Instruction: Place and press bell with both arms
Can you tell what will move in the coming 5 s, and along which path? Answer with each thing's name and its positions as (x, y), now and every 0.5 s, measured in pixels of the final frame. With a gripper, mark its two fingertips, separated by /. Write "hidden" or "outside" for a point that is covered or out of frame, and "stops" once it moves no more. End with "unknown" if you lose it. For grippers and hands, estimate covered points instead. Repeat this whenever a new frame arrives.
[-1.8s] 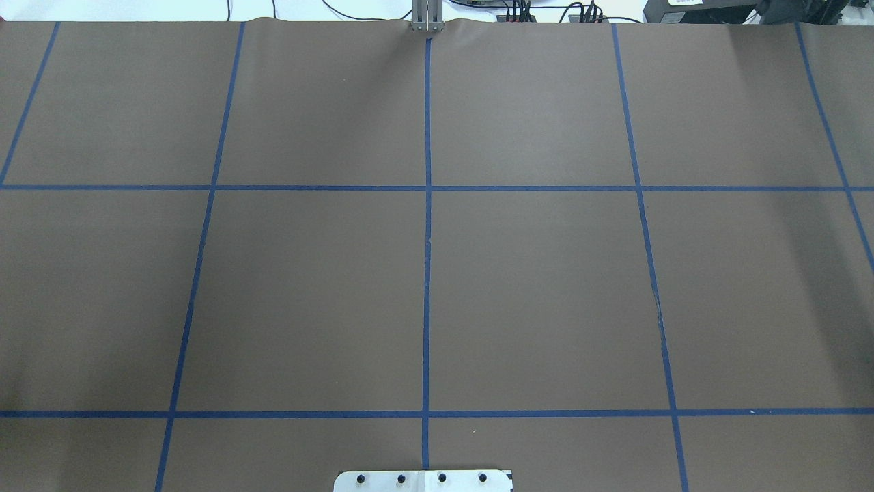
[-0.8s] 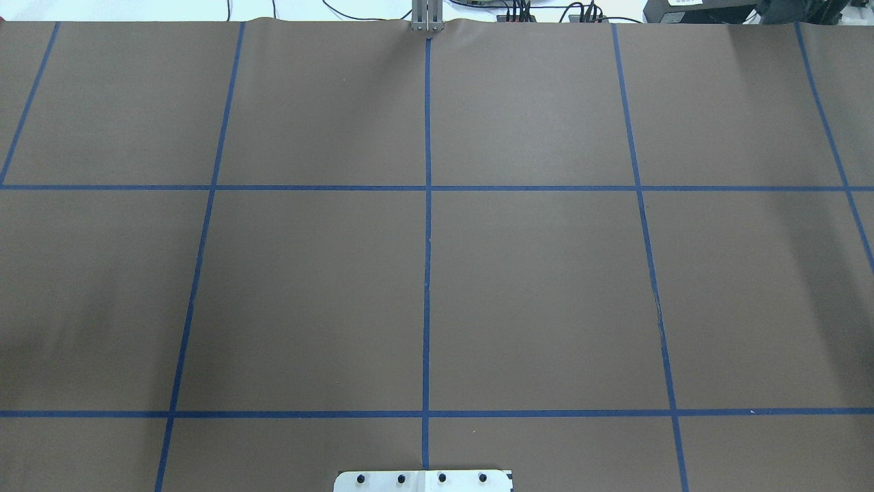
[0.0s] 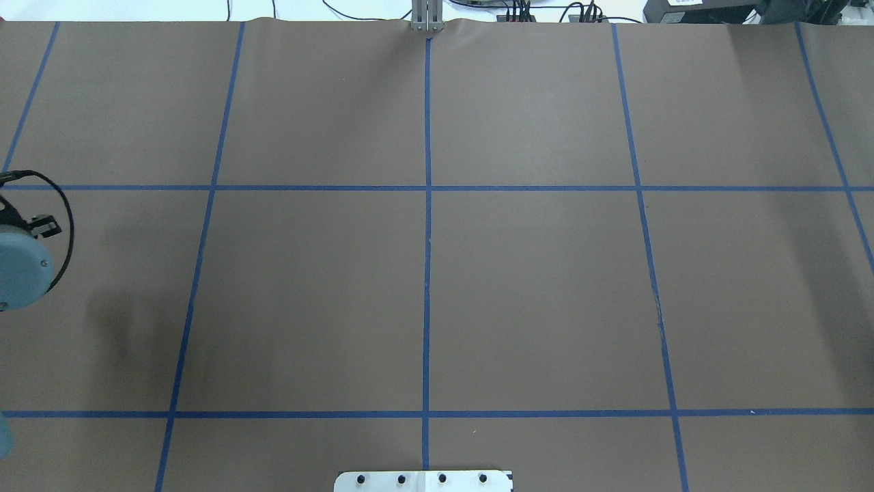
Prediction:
light blue bell: hidden hidden (271, 176) (344, 166) (402, 172) (426, 183) hidden hidden hidden (429, 194) (429, 194)
robot's left gripper: outside/(21, 226) (120, 186)/(161, 178) (257, 165)/(294, 163) (330, 155)/(363, 158) (387, 159)/(418, 164) (407, 166)/(438, 171) (412, 173)/(442, 178) (409, 172)/(453, 179) (409, 149)/(456, 159) (324, 116)/(369, 129) (166, 101)/(211, 119)
robot's right gripper: outside outside outside outside outside outside outside outside outside (857, 114)/outside (666, 99)/(722, 107)

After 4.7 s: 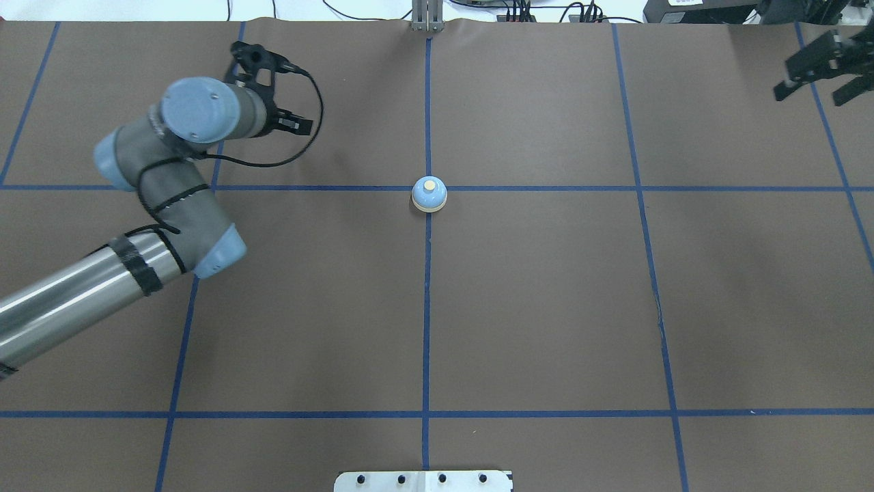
robot's left gripper: (248, 109)/(293, 124) (89, 92)/(137, 110) outside/(16, 134) outside outside outside outside outside outside outside outside
robot's right gripper: (768, 98)/(822, 103) (590, 115)/(645, 125) (502, 139)/(525, 144) (457, 150)/(457, 150) (432, 167)/(432, 167) (427, 174)/(427, 174) (428, 184)/(428, 184) (429, 188)/(429, 188) (430, 189)/(430, 189) (422, 162)/(422, 162) (473, 137)/(504, 143)

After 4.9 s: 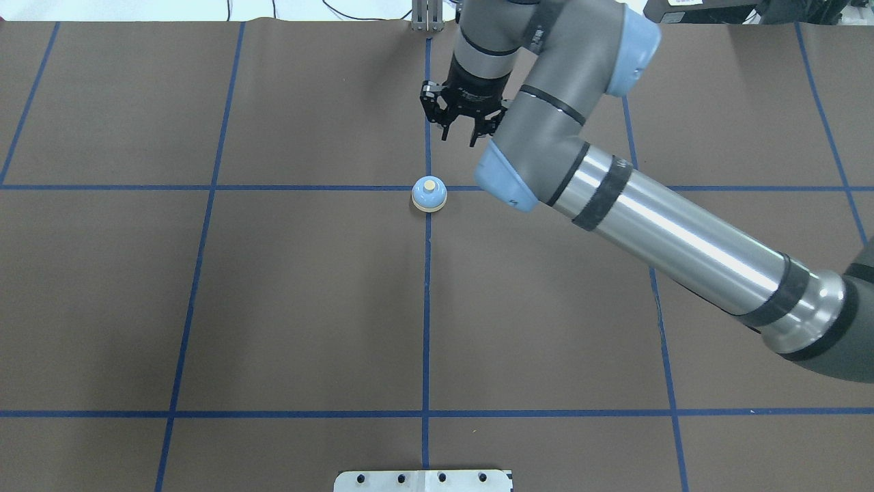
robot's right gripper: (449, 138)/(472, 143) (576, 137)/(632, 140) (726, 146)/(780, 141) outside outside outside outside outside stops

